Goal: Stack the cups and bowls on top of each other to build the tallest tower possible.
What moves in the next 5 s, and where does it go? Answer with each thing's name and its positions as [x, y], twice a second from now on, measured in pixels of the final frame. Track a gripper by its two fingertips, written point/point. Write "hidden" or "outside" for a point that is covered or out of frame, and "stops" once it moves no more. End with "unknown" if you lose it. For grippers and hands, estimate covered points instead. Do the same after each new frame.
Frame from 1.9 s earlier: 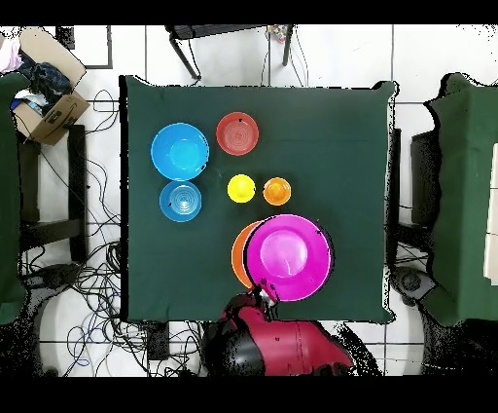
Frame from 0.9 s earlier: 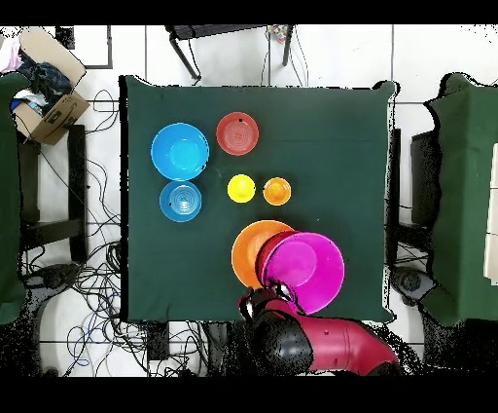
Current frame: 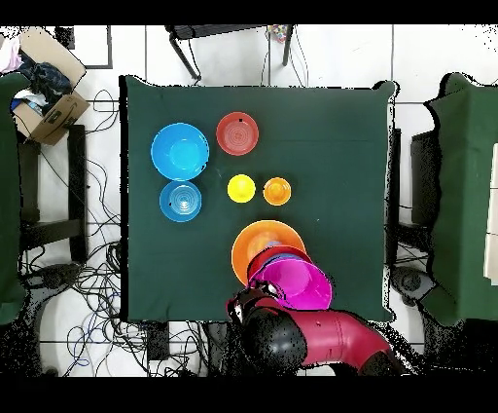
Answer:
large magenta bowl: [291, 290] [275, 293] [270, 293] [258, 289] [267, 250] [261, 240] [258, 240] [260, 254] [278, 283] [285, 287] [286, 289]
dark red bowl: [281, 277] [275, 280] [274, 280] [267, 275] hidden hidden hidden hidden hidden hidden hidden
grey-blue bowl: [283, 278] [275, 282] [272, 281] [264, 276] hidden hidden hidden hidden hidden hidden hidden
gripper: [240, 291]/[254, 282] [233, 286]/[247, 277] [236, 281]/[250, 272] [253, 274]/[267, 265] [265, 269]/[279, 261] [266, 267]/[280, 259] [263, 268]/[278, 260] [267, 282]/[281, 273] [281, 298]/[294, 290] [285, 303]/[299, 295] [286, 306]/[300, 299]

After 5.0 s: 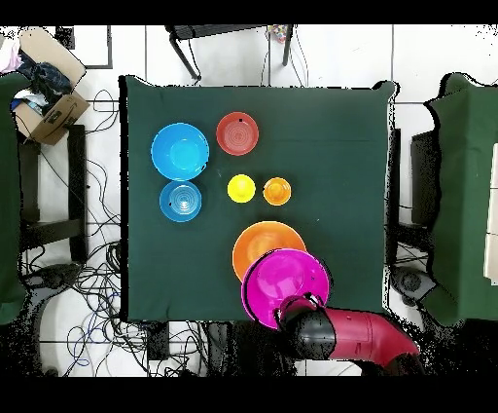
large magenta bowl: [286, 289] [284, 284] [277, 286] [275, 281] stops
gripper: [286, 306]/[300, 299] [285, 304]/[299, 297] [286, 302]/[300, 295] [287, 297]/[302, 290] [288, 295]/[302, 287] [287, 295]/[302, 288] [285, 290]/[299, 283] [283, 280]/[298, 273] [280, 271]/[296, 264] [279, 267]/[296, 260] [309, 262]/[328, 257]

